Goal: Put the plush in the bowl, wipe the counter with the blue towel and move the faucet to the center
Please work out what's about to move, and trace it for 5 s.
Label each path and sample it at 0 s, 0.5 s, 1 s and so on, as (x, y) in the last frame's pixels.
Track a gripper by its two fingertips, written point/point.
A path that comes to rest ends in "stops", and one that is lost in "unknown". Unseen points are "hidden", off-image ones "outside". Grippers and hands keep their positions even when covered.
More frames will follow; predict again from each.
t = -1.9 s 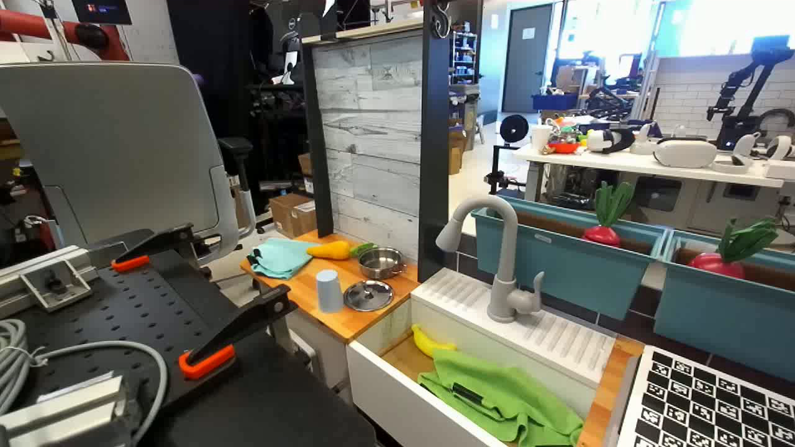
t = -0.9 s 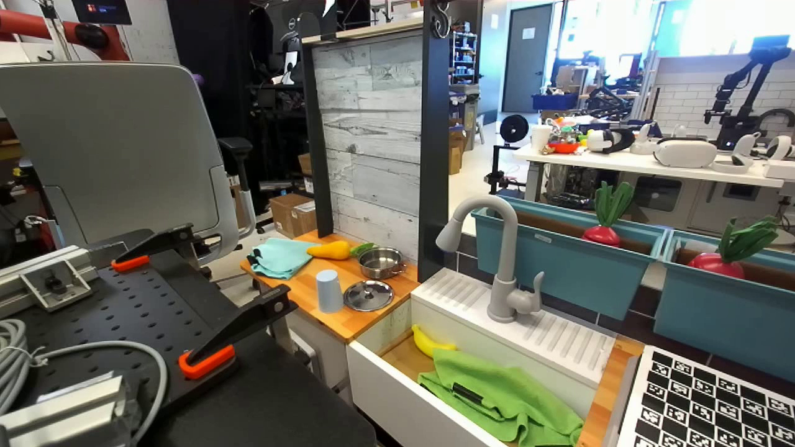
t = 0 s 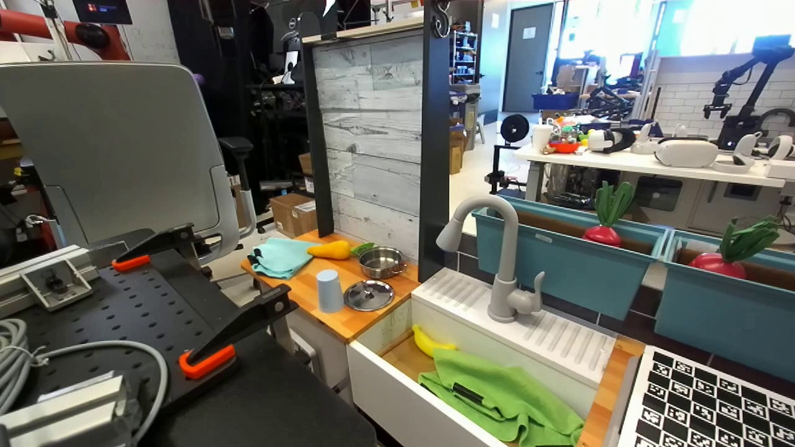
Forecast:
orange plush carrot: (338, 251) (338, 251) (338, 251) (338, 251) (338, 251) (338, 251) (338, 251) (341, 247) (350, 237) (366, 232) (380, 239)
gripper: (232, 57)/(225, 52) (292, 127)/(290, 111) (309, 188)/(308, 167) (317, 224)/(317, 201) (328, 249)/(330, 227) (332, 259)/(335, 238) (333, 258)/(334, 247) (333, 254)/(333, 251) (335, 246)/(335, 244) (358, 233)/(358, 231) (372, 242)/(373, 240)

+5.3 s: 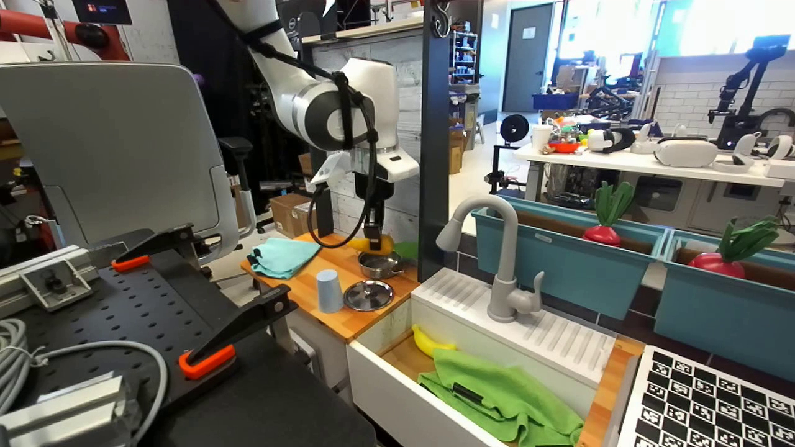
light blue towel: (281, 257) (281, 257) (281, 257) (281, 257) (281, 257) (281, 257) (281, 257) (281, 257) (281, 256) (286, 255) (297, 253)
gripper: (375, 250)/(375, 247) (379, 260)/(381, 255) (381, 262)/(386, 244) (364, 260)/(368, 238) (332, 254)/(331, 236) (312, 252)/(305, 238) (296, 257)/(287, 245) (288, 262)/(275, 251) (294, 263)/(279, 252) (304, 265)/(287, 254) (314, 262)/(298, 249)

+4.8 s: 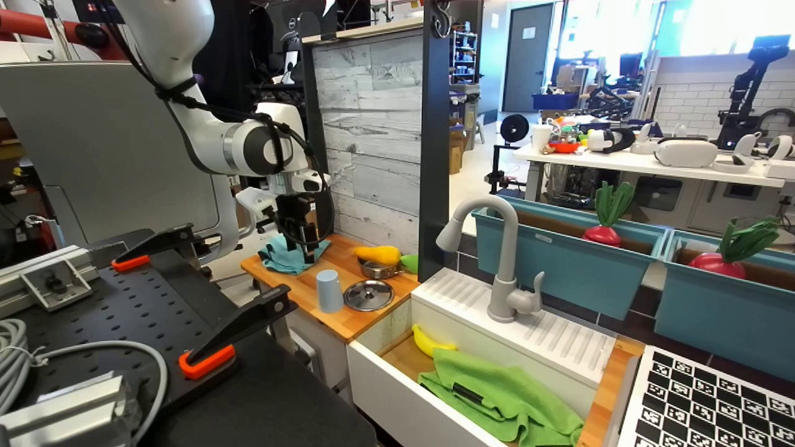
light blue towel: (292, 253) (303, 252) (303, 252) (303, 252) (303, 252) (305, 253) (312, 253) (321, 254) (329, 254) stops
gripper: (309, 263)/(293, 251) (324, 260)/(309, 246) (336, 259)/(323, 243) (326, 258)/(313, 242) (316, 259)/(303, 244) (317, 264)/(303, 249) (325, 265)/(311, 251) (334, 266)/(321, 251) (347, 268)/(335, 252) (346, 268)/(334, 252) (339, 261)/(327, 245)

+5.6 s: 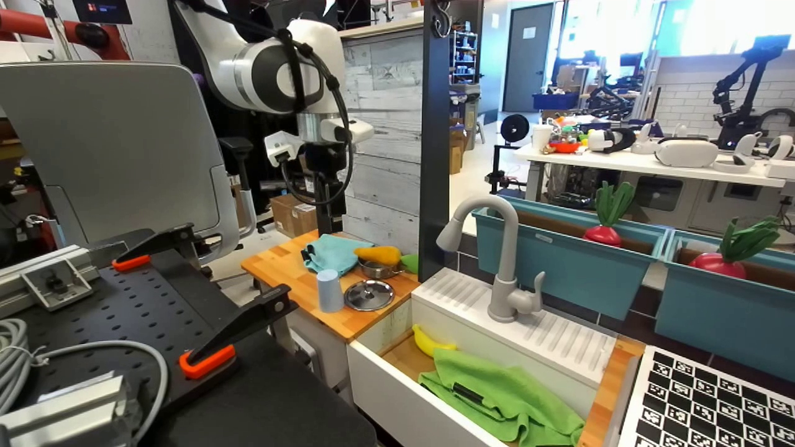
gripper: (336, 231)/(326, 215) (363, 240)/(357, 216) (389, 260)/(391, 227) (407, 252)/(416, 218) (423, 247)/(437, 213) (430, 237)/(441, 205) (440, 228)/(444, 200) (452, 229)/(453, 201) (454, 233)/(453, 218) (455, 231)/(454, 223) (453, 235)/(451, 226)

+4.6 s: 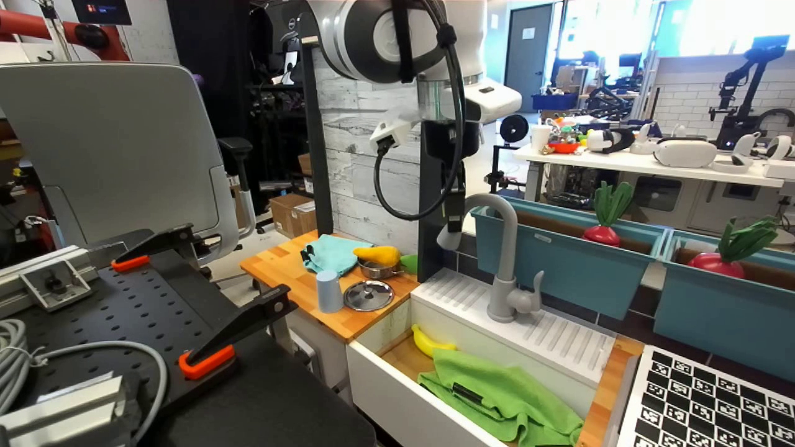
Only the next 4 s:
gripper: (455, 232)/(454, 223) (453, 235)/(451, 226) (455, 238)/(452, 229) (456, 240)/(452, 231) (457, 242)/(453, 233) (457, 242)/(453, 233) (471, 288)/(462, 259) (467, 298)/(456, 261) (439, 295)/(431, 257)

